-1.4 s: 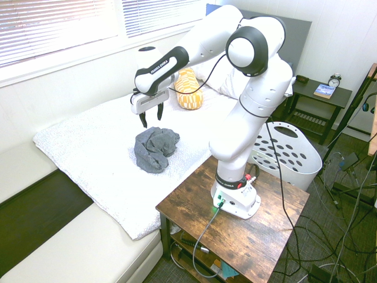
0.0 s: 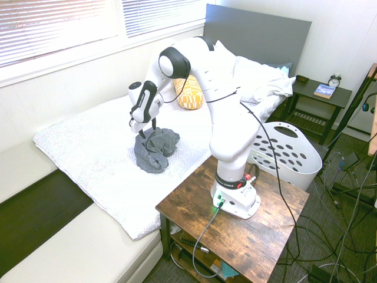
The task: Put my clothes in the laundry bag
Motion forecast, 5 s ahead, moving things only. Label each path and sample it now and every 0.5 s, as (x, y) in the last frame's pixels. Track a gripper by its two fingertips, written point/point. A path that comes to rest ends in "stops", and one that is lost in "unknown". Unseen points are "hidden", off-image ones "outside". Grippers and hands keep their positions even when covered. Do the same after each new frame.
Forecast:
gray shirt: (156, 149) (156, 149) (156, 149) (156, 149) (156, 149) (156, 148) (158, 127) (176, 93) (224, 53) (264, 33) (272, 66)
robot gripper: (144, 139)/(154, 130) (147, 145)/(157, 136) (148, 147)/(158, 138) (151, 144)/(157, 139) (153, 142)/(156, 140) (154, 134)/(155, 133) (156, 102)/(158, 100) (175, 55)/(177, 54) outside outside (259, 47)/(260, 47)

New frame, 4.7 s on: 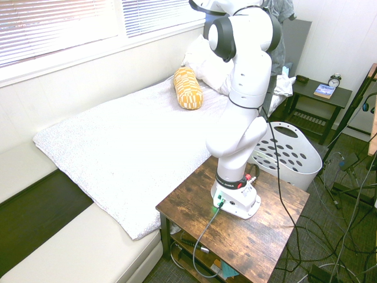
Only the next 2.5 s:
gray shirt: (272, 32) (272, 82) (272, 121) hidden hidden hidden
robot gripper: outside (259, 47)/(260, 47) (259, 90)/(262, 90) (246, 104)/(251, 101) (224, 107)/(230, 101) (202, 111)/(210, 101)

